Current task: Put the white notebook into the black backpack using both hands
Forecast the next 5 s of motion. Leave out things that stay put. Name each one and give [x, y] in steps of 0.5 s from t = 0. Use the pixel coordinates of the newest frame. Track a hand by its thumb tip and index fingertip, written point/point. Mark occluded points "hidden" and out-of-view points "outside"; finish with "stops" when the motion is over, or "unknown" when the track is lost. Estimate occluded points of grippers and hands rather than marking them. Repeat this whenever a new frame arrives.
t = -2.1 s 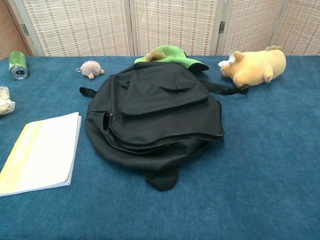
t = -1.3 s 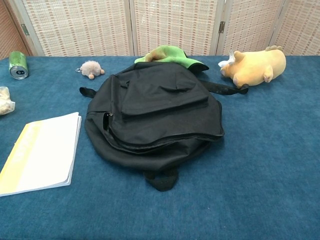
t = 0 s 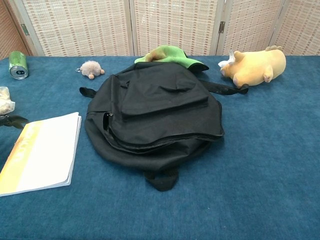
white and yellow notebook: [41, 154] [53, 152] [62, 151] [67, 147] [75, 140] [84, 128] [93, 115] [94, 113] [91, 114] [73, 116] [51, 105]
black backpack: [154, 116] [154, 116] [155, 116] [155, 115] [156, 115] [158, 114] [161, 113] [162, 112] [158, 115] [156, 115] [155, 116]
left robot hand: [2, 175]/[23, 128] [17, 173]/[42, 132] [28, 173]/[54, 131] [35, 170]/[57, 131] [47, 158]/[63, 127] [63, 146]/[76, 125] [75, 134]/[86, 125] [83, 136]/[89, 119] [70, 130]/[69, 125] [40, 119]/[39, 116] [11, 95]/[11, 90]

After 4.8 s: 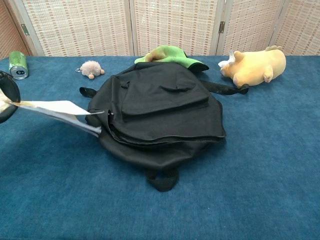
white and yellow notebook: [59, 113] [40, 92] [38, 76] [32, 66] [27, 63] [27, 64] [27, 63] [27, 62] [28, 64] [47, 62] [105, 60]
black backpack: [155, 116] [155, 116] [155, 116] [155, 116] [155, 116] [155, 116] [154, 113] [155, 115] [155, 115] [154, 111] [154, 105]
left robot hand: [17, 106]/[18, 102] [2, 79]/[0, 71] outside outside outside outside outside outside outside [9, 42]/[2, 34] [61, 41]/[57, 33]
right robot hand: outside outside outside [219, 144]/[193, 101] [188, 145]/[168, 110] [164, 145]/[150, 118] [166, 127]/[160, 113] [163, 127]/[155, 114] [163, 114]/[158, 105] [161, 78]/[158, 71] [154, 40]/[150, 31]

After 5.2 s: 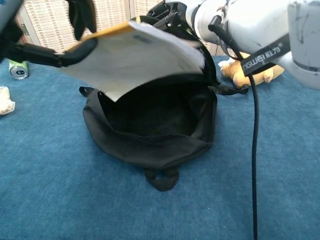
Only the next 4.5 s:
white and yellow notebook: [136, 60] [173, 106] [161, 101] [164, 109] [167, 108] [165, 106] [161, 105] [161, 106] [161, 107] hidden
black backpack: [153, 103] [152, 98] [152, 99] [151, 98] [151, 97] [152, 97] [153, 97] [154, 99] [153, 104] [153, 114]
left robot hand: [96, 40]/[94, 32] [141, 71]/[145, 63] [134, 84]/[135, 77] [137, 106]/[139, 104] [140, 106]/[142, 101] [136, 105]/[143, 94] [130, 107]/[143, 87] [123, 112]/[138, 88] [99, 119]/[118, 88] [46, 118]/[54, 86]
right robot hand: [150, 28]/[146, 18] [138, 16]/[134, 12] [133, 19]/[130, 13] [126, 20]/[125, 13] [122, 22]/[122, 14] [122, 24]/[124, 16] [126, 26]/[126, 17] [131, 29]/[130, 20] [134, 43]/[133, 34] [154, 76]/[148, 36]

